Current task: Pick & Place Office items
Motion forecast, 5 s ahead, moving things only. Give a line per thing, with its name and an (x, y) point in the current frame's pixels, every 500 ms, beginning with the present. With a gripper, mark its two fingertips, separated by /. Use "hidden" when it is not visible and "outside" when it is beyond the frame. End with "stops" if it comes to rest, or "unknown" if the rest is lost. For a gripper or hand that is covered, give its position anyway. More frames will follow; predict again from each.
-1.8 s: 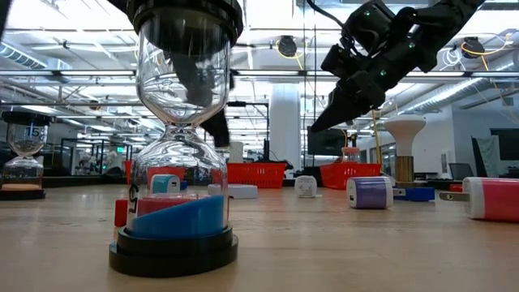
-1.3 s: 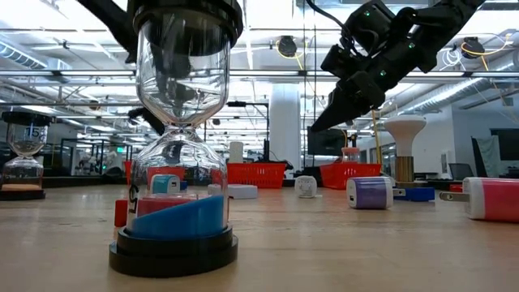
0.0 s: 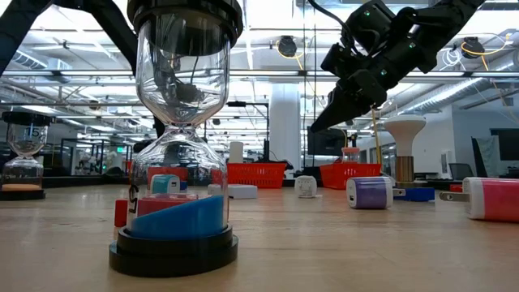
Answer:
white USB drive: (241, 191) (241, 191) (241, 191) (241, 191) (241, 191) (241, 191) (241, 191) (241, 191) (249, 182) (255, 176) (254, 180)
robot's left gripper: (170, 177)/(185, 177) (170, 165)/(181, 165) (195, 134)/(195, 134) (200, 123)/(200, 123) (204, 117)/(205, 117) (220, 125)/(219, 122) (247, 158)/(242, 153) (241, 189)/(225, 196) (233, 191)/(230, 194) (249, 177)/(244, 185) (233, 179)/(232, 186)
robot's right gripper: (310, 128)/(310, 128) (310, 128)/(310, 128) (310, 128)/(310, 128) (292, 120)/(292, 120) (271, 110)/(271, 111) (272, 114)/(272, 114) (276, 123)/(276, 123) (278, 126)/(278, 127) (278, 126)/(278, 127) (278, 128)/(278, 128) (281, 135)/(282, 137)

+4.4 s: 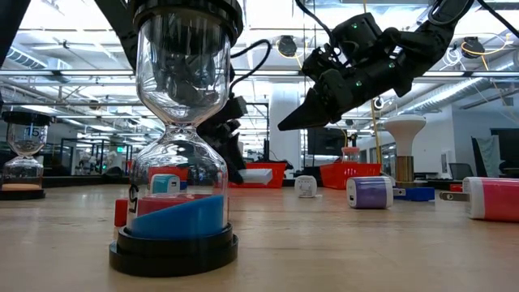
white USB drive: (255, 175) (254, 179) (254, 183) (253, 187) (254, 187) (255, 187) (258, 174) (262, 156) (267, 157) hidden hidden
robot's left gripper: (249, 176)/(243, 184) (241, 176)/(239, 184) (232, 152)/(232, 152) (201, 123)/(201, 123) (179, 127)/(179, 127) (178, 131)/(178, 130) (177, 133)/(177, 133) stops
robot's right gripper: (278, 127)/(278, 127) (280, 132)/(280, 133) (268, 132)/(273, 136) (249, 155)/(259, 158) (249, 180)/(259, 182) (253, 188)/(259, 188) (258, 189)/(264, 190) (260, 131)/(268, 136) (257, 155)/(267, 159) (258, 166)/(268, 171) (254, 172)/(267, 177)

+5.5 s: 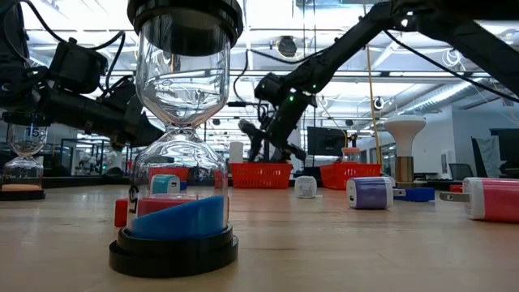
robot's left gripper: (174, 141)/(174, 141) (175, 142)/(175, 141) (177, 138)/(177, 138) (177, 139)/(177, 139) (177, 139)/(177, 139) (176, 142)/(176, 142) (199, 139)/(199, 138) (216, 133)/(217, 132) (210, 131)/(210, 131) (214, 121)/(214, 121) (190, 131)/(191, 125)
robot's right gripper: (247, 164)/(260, 170) (263, 135)/(265, 136) (256, 152)/(256, 152) (259, 172)/(259, 172) (259, 174)/(259, 174) (261, 137)/(261, 137) (293, 120)/(293, 120) (303, 117)/(303, 117) (300, 107)/(300, 107) stops

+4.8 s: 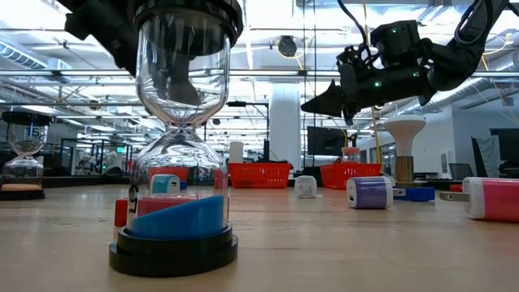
teal and white charger: (165, 184) (165, 184) (165, 184) (163, 183) (134, 153) (114, 172) (115, 180) (126, 182) stops
robot's left gripper: (206, 124)/(208, 120) (183, 153)/(178, 148) (169, 184)/(155, 187) (162, 187)/(156, 189) (131, 142)/(130, 138) (110, 169)/(107, 168) (114, 180)/(110, 179) (125, 185)/(119, 185) (164, 150)/(159, 147) (137, 136)/(137, 135) (133, 150)/(132, 146)

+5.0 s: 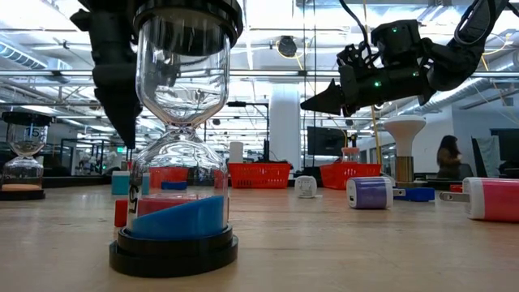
teal and white charger: (126, 182) (126, 182) (140, 162) (159, 136) hidden hidden hidden hidden hidden hidden hidden
robot's left gripper: (133, 150)/(132, 146) (127, 173)/(120, 174) (121, 182)/(117, 183) (154, 134)/(150, 135) (162, 152)/(158, 154) (163, 175)/(159, 177) (167, 173)/(161, 177) (167, 169)/(160, 176) (164, 171)/(158, 177) (164, 161)/(160, 167) (178, 133)/(180, 133)

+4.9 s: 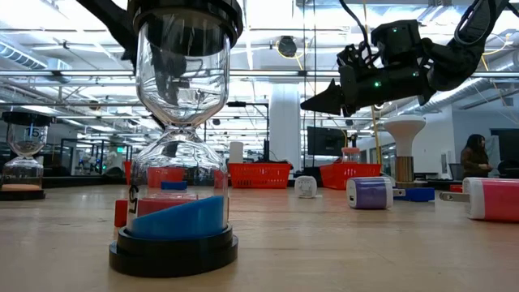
blue USB drive: (415, 194) (415, 194) (415, 194) (415, 194) (415, 194) (415, 194) (415, 194) (415, 194) (415, 194) (400, 187) (339, 160)
robot's left gripper: (174, 137)/(176, 138) (174, 150)/(174, 150) (177, 174)/(177, 174) (176, 183)/(176, 183) (206, 151)/(206, 151) (232, 113)/(232, 112) (228, 99)/(228, 99) (228, 101)/(228, 100) (227, 102)/(228, 102) (227, 102)/(227, 102) (213, 110)/(213, 110)
robot's right gripper: (300, 105)/(300, 105) (300, 103)/(300, 103) (299, 101)/(299, 101) (299, 101)/(299, 101) (299, 101)/(299, 101) (307, 123)/(307, 123) (352, 150)/(353, 151) (406, 166)/(420, 170) (405, 195)/(422, 196) (408, 203)/(417, 202) (303, 153)/(312, 157)

